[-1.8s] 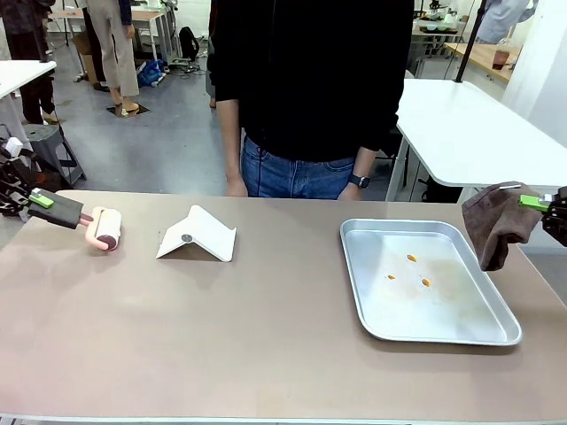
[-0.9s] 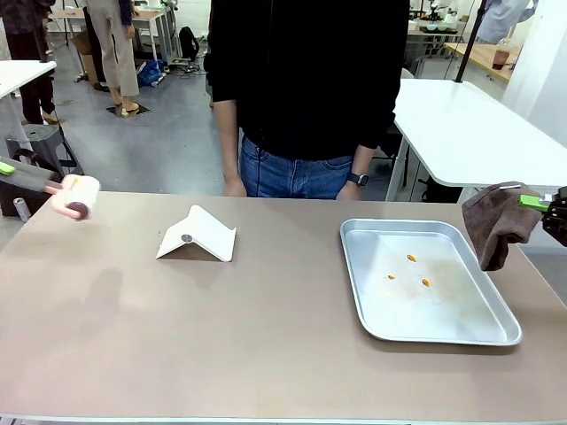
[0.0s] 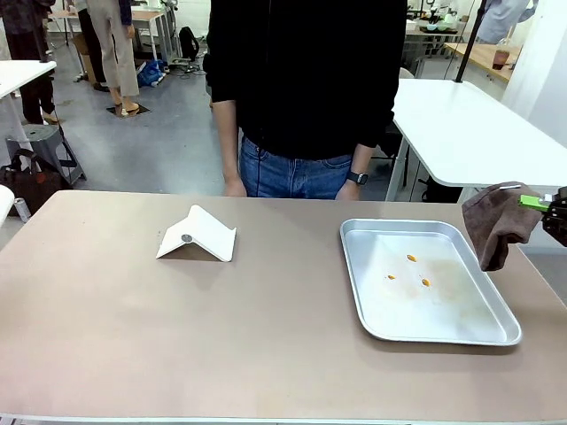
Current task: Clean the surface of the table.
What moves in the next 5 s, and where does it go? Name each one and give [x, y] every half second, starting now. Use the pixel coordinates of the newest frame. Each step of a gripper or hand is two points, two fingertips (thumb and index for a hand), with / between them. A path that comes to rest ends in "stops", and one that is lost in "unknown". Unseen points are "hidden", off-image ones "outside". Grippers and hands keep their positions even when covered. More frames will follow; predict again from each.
brown cloth: [498, 220] [498, 220] [498, 220] [490, 207] [483, 193] [477, 182] [477, 184] [477, 186] [470, 211] [463, 237] [446, 255]
robot's right gripper: [517, 205]/[518, 202] [517, 205]/[518, 202] [517, 205]/[518, 202] [521, 197]/[522, 194] [492, 165]/[493, 162] [489, 175]/[490, 172] [490, 174]/[491, 172] [490, 174]/[491, 172] [480, 208]/[479, 206] [473, 230]/[471, 229] [451, 257]/[449, 256]

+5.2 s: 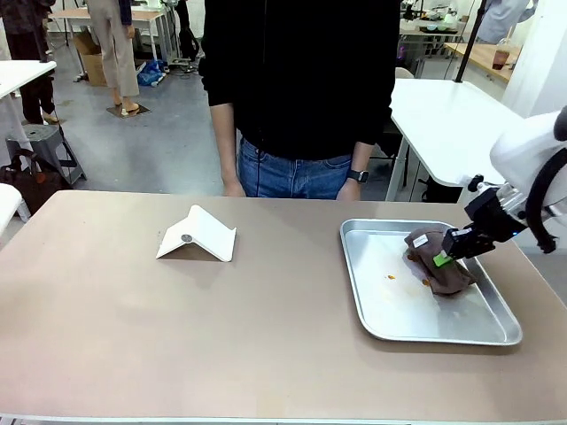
brown cloth: [439, 261] [425, 265] [399, 270] [394, 270] [402, 267] [416, 264] [443, 259] [430, 243] [457, 226] [484, 210] [485, 208]
robot's right gripper: [440, 264]/[438, 263] [417, 269]/[415, 268] [387, 274]/[385, 274] [372, 281]/[370, 281] [381, 278]/[379, 278] [411, 270]/[409, 270] [450, 263]/[448, 262] [439, 234]/[438, 232] [481, 197]/[483, 194] [513, 189]/[515, 186] [504, 190]/[506, 187]

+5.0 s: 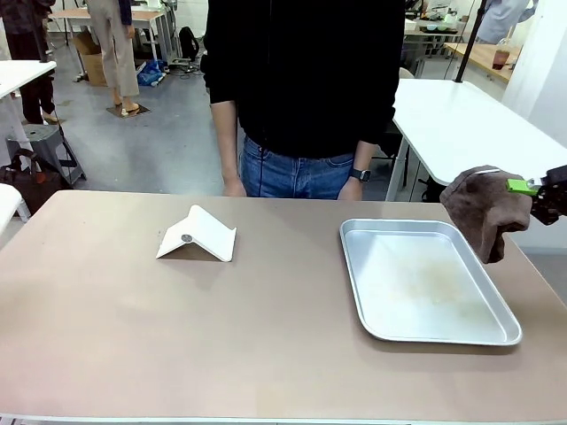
pink lint roller with black handle: [4, 205] [4, 205] [4, 205] [13, 200] [60, 178] [107, 156] [139, 163] [167, 178] [188, 190] [199, 198] [209, 205]
brown cloth: [485, 208] [485, 208] [485, 208] [473, 208] [408, 205] [343, 202] [316, 216] [299, 233] [291, 247] [300, 255] [307, 261]
hand on the left: [245, 202]/[237, 212] [245, 201]/[236, 211] [242, 200]/[232, 209] [239, 199]/[228, 206] [241, 196]/[232, 202] [244, 193]/[236, 197] [243, 192]/[236, 197] [241, 192]/[235, 197] stops
robot's left gripper: outside outside outside outside outside [65, 128]/[63, 141] [93, 145]/[89, 157] [135, 158]/[129, 167] [165, 170]/[157, 177] [187, 174]/[178, 180] [197, 179]/[188, 184]
robot's right gripper: [504, 190]/[506, 187] [504, 190]/[506, 187] [504, 190]/[506, 187] [504, 188]/[506, 185] [429, 179]/[431, 177] [340, 191]/[340, 189] [336, 192]/[336, 190] [310, 212]/[310, 211] [287, 239]/[286, 238] [303, 243]/[301, 242] [316, 249]/[315, 249]

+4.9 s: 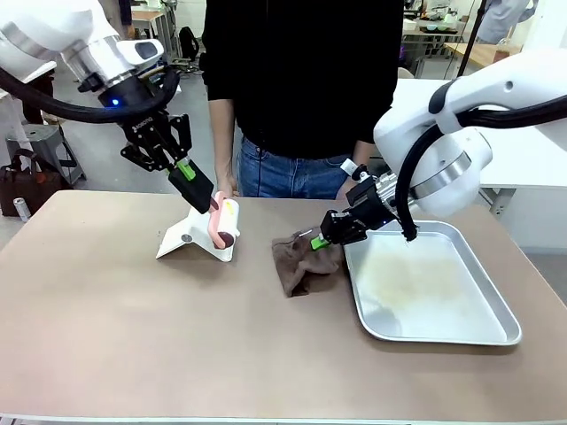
pink lint roller with black handle: [208, 205] [213, 206] [214, 220] [214, 215] [213, 214] [209, 218] [208, 220] stops
robot's left gripper: [194, 179]/[185, 184] [201, 183]/[192, 187] [202, 197]/[193, 201] [200, 194]/[193, 199] [198, 193]/[191, 198] [191, 202]/[184, 208] [190, 204]/[184, 210] [189, 204]/[182, 211] [188, 202]/[175, 215] [179, 184]/[156, 209] [155, 158]/[131, 187]
robot's right gripper: [315, 248]/[313, 247] [317, 249]/[316, 248] [317, 248]/[315, 247] [317, 249]/[315, 248] [317, 250]/[315, 249] [316, 251]/[314, 250] [315, 251]/[313, 250] [315, 251]/[313, 250] [317, 254]/[308, 250] [325, 254]/[304, 244] [334, 246]/[306, 243]

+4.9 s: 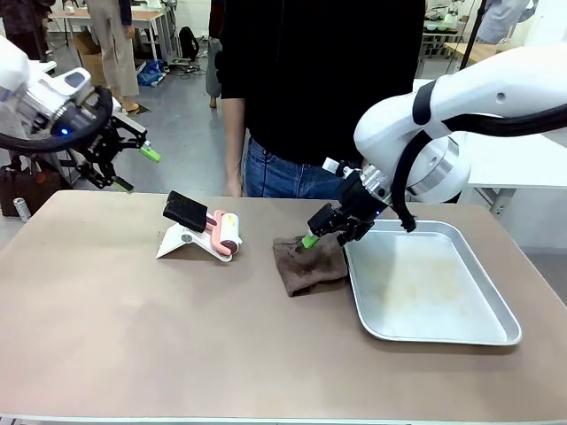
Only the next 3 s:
robot's left gripper: [160, 163]/[137, 192] [126, 140]/[105, 174] [15, 146]/[26, 183] [48, 150]/[60, 185] [63, 143]/[73, 179] stops
robot's right gripper: [331, 250]/[304, 245] [351, 218]/[318, 218] [389, 199]/[373, 167] [461, 214]/[473, 166] [464, 221]/[477, 174] stops

